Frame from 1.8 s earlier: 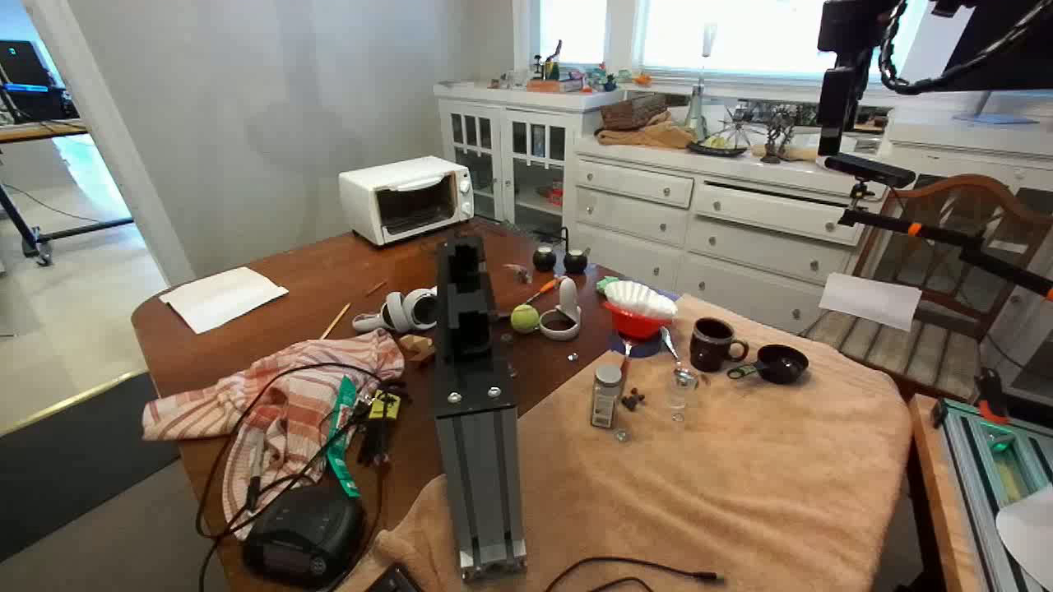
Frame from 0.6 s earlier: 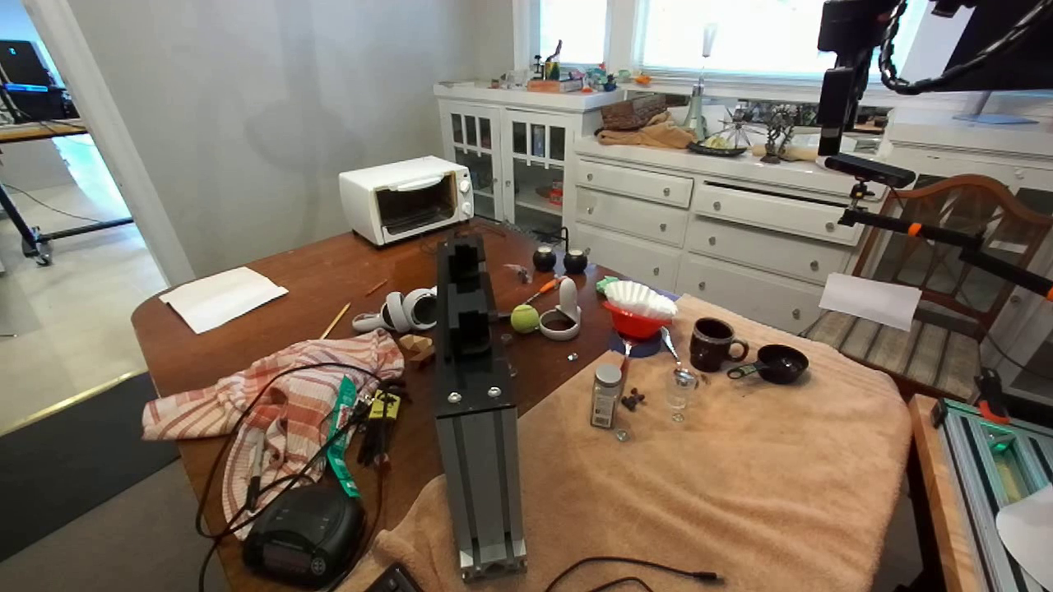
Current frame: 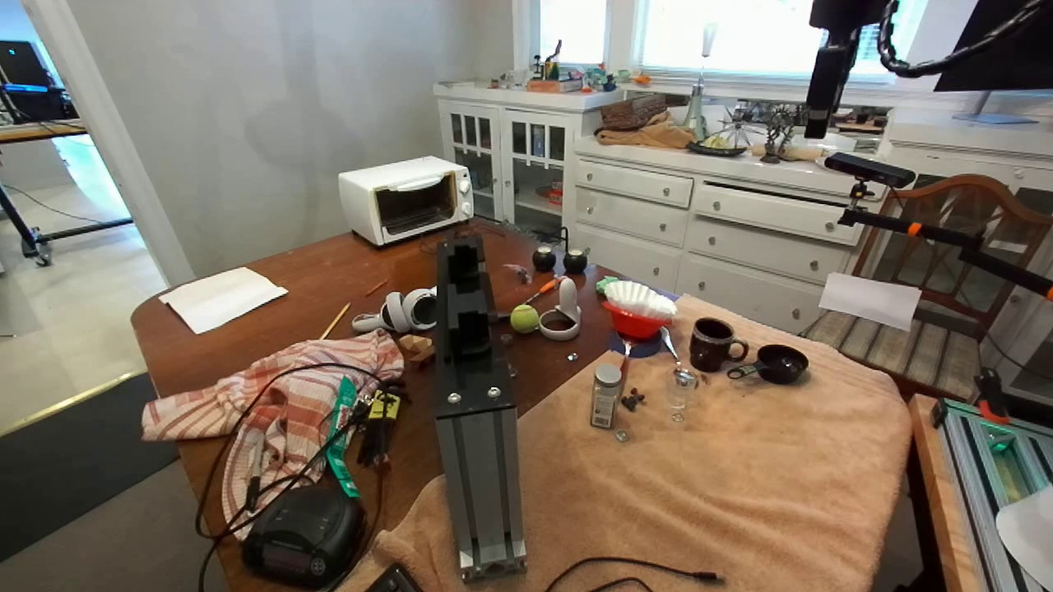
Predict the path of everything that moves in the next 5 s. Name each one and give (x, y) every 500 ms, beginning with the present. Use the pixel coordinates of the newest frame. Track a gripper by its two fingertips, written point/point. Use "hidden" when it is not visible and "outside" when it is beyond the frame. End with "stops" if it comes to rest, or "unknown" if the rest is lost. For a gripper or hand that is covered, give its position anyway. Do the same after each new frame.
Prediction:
gripper: (830, 114)/(818, 139) (755, 36)/(756, 66) (629, 4)/(647, 41) (523, 7)/(542, 52) (508, 58)/(530, 99) (442, 195)/(457, 235) (456, 259)/(475, 296) (468, 300)/(480, 335) (468, 286)/(477, 320) (456, 287)/(459, 323) (464, 277)/(463, 312)

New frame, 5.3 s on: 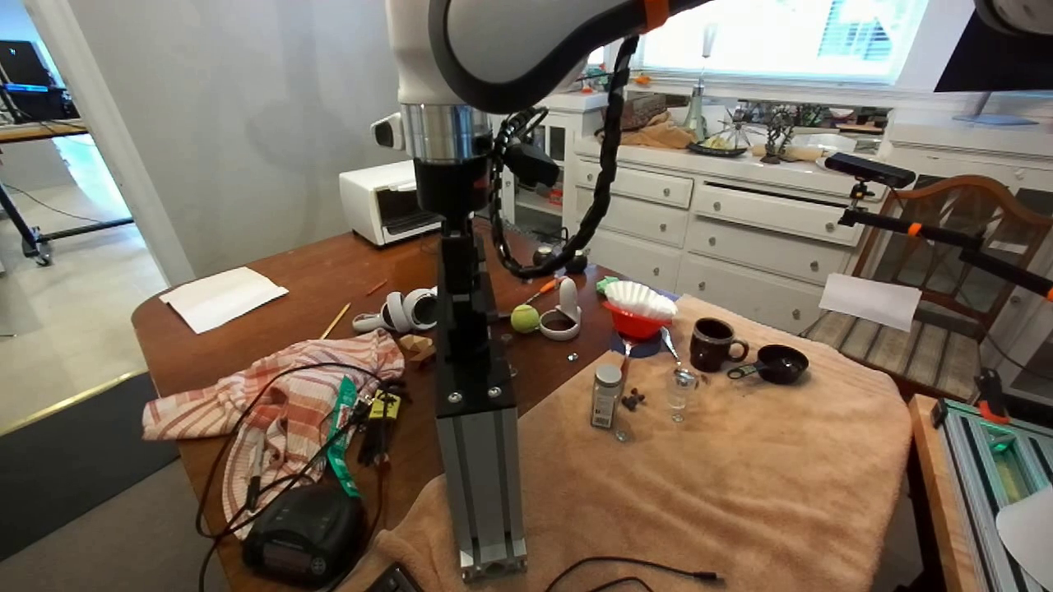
teal measuring scoop with black grip block: (474, 352) (474, 352) (474, 352) (474, 352) (474, 352) (474, 352) (472, 350) (506, 334) (540, 318) (574, 284) (581, 275)
gripper: (463, 279)/(465, 314) (465, 284)/(478, 318) (465, 297)/(481, 331) (467, 300)/(476, 335) (468, 301)/(472, 337) (470, 303)/(471, 331) (469, 304)/(469, 324) (474, 297)/(474, 316) (532, 266)/(536, 281) (581, 235)/(575, 248) (590, 231)/(579, 245)

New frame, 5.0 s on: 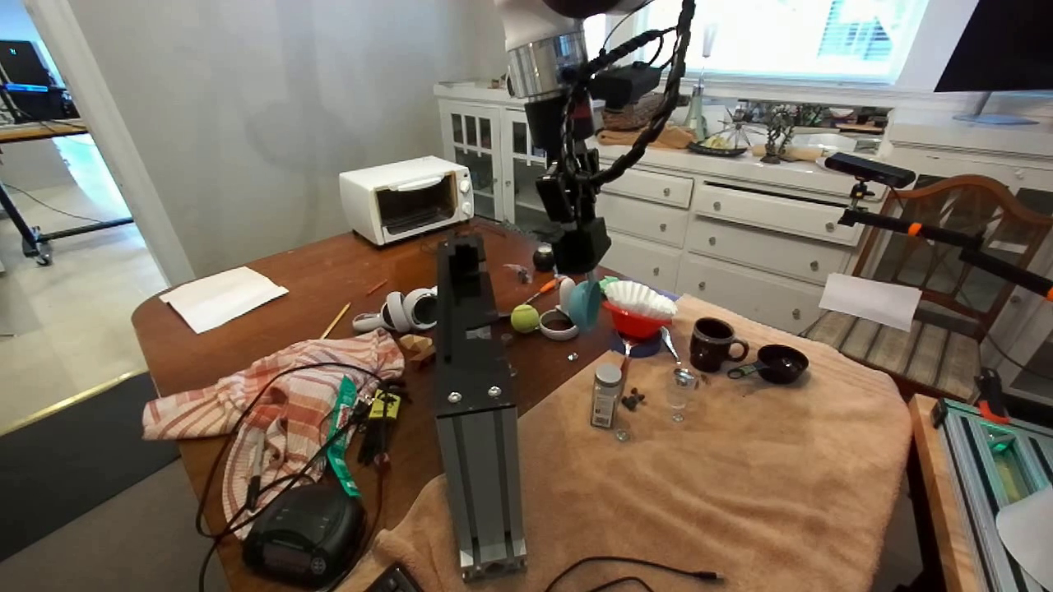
teal measuring scoop with black grip block: (581, 275) (556, 276) (544, 263) (532, 248) (528, 235) (531, 242) (526, 239) (510, 233) (520, 250) (529, 266) (534, 279)
gripper: (590, 231)/(579, 245) (569, 237)/(548, 246) (554, 218)/(529, 220) (547, 218)/(521, 219) (542, 209)/(519, 208) (541, 221)/(519, 221) (535, 216)/(513, 216) (522, 212)/(503, 214) (543, 236)/(527, 244) (543, 248)/(528, 257) (548, 254)/(531, 262)

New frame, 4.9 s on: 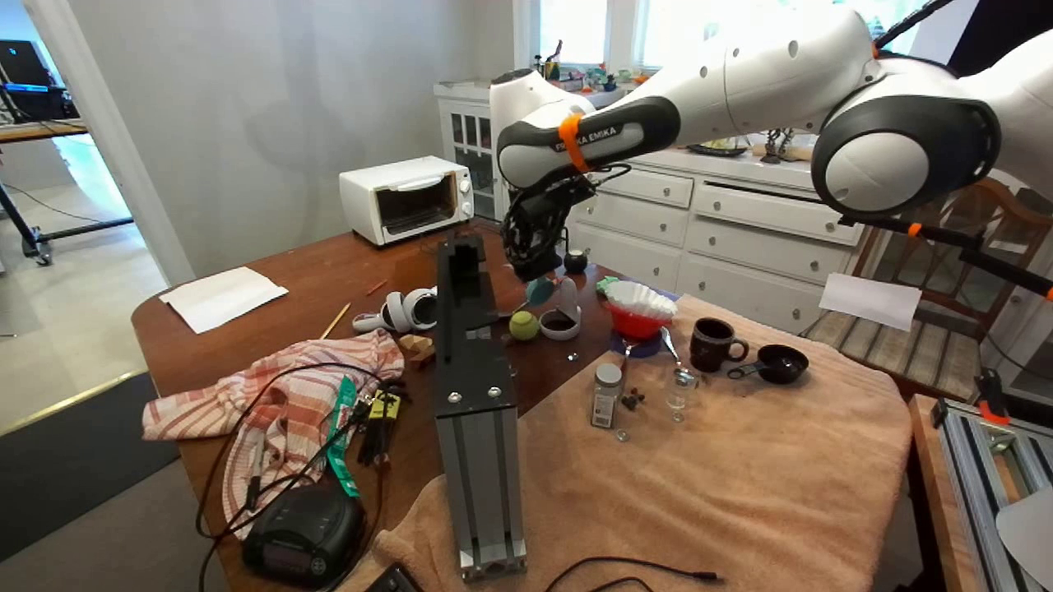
teal measuring scoop with black grip block: (536, 278) (527, 281) (528, 300) (542, 306) (545, 302) (545, 289) (555, 286) (578, 294) (598, 300) (596, 308) (587, 308)
yellow-green tennis ball: (523, 326) (523, 335) (528, 341) (551, 353) (560, 357) (551, 352) (544, 348) stops
gripper: (548, 253)/(531, 262) (539, 258)/(523, 265) (540, 280)/(525, 286) (555, 280)/(537, 287) (555, 280)/(537, 286) (559, 259)/(542, 265) (564, 258)/(547, 263) (598, 267)/(579, 270) (612, 271)/(591, 273) (611, 282)/(588, 283) (597, 281)/(575, 281)

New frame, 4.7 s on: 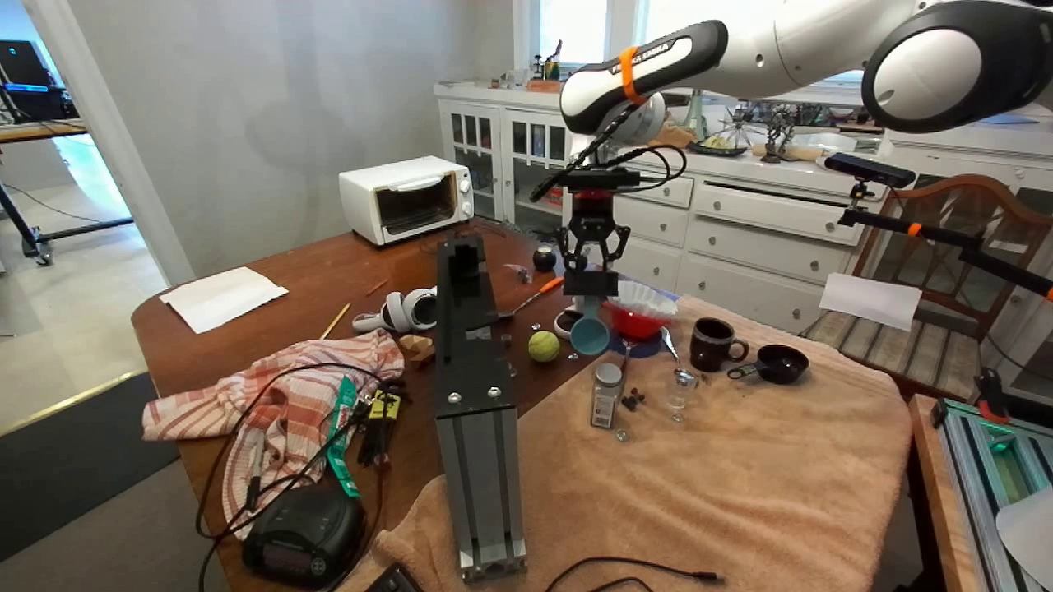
teal measuring scoop with black grip block: (591, 311) (583, 306) (581, 312) (579, 318) (576, 322) (567, 325) (556, 324) (542, 328) (536, 340) (537, 354) (538, 360)
yellow-green tennis ball: (543, 347) (543, 347) (543, 347) (543, 347) (543, 347) (541, 345) (536, 347) (527, 354) (518, 367) (515, 385) (518, 395)
gripper: (605, 283)/(581, 283) (594, 281)/(573, 279) (594, 287)/(577, 284) (584, 294)/(571, 290) (578, 299)/(567, 294) (569, 303)/(558, 297) (561, 302)/(551, 295) (547, 306)/(537, 299) (539, 313)/(529, 306) (547, 328)/(534, 325) (547, 332)/(534, 330)

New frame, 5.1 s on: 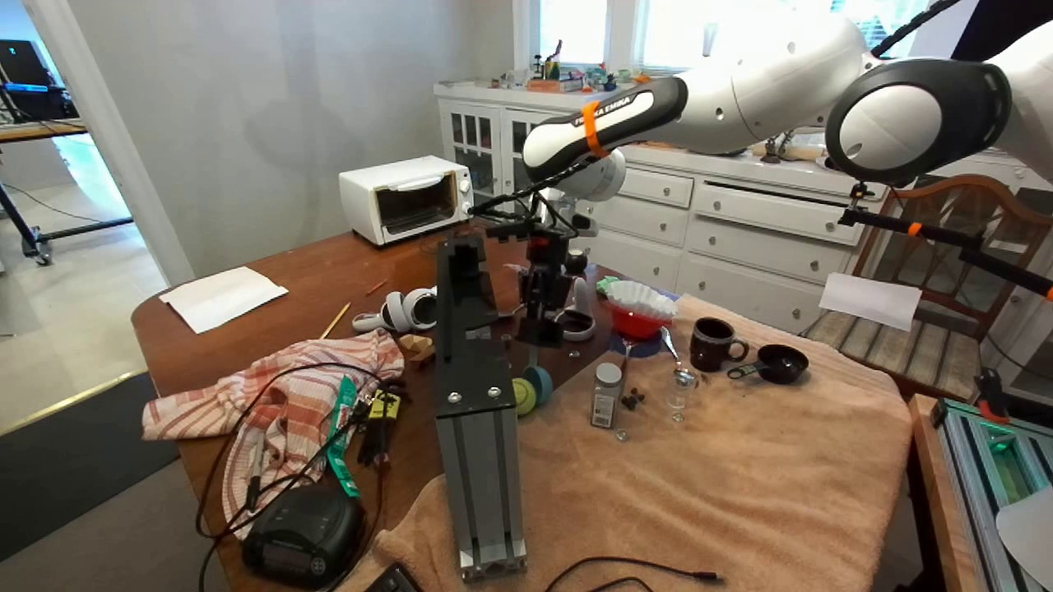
teal measuring scoop with black grip block: (538, 360) (541, 360) (532, 365) (523, 370) (524, 375) (528, 388) (535, 412) (556, 430) (588, 429) (613, 417) (622, 400)
yellow-green tennis ball: (518, 396) (518, 398) (513, 399) (507, 400) (510, 403) (515, 413) (526, 439) (557, 463) (599, 463) (632, 449) (642, 431)
gripper: (547, 332)/(534, 330) (548, 332)/(538, 329) (542, 340)/(533, 339) (525, 341)/(518, 340) (531, 345)/(521, 345) (538, 350)/(521, 350) (550, 378)/(527, 379) (562, 399)/(535, 400) (601, 393)/(573, 398) (620, 380)/(592, 387) (625, 364)/(598, 372)

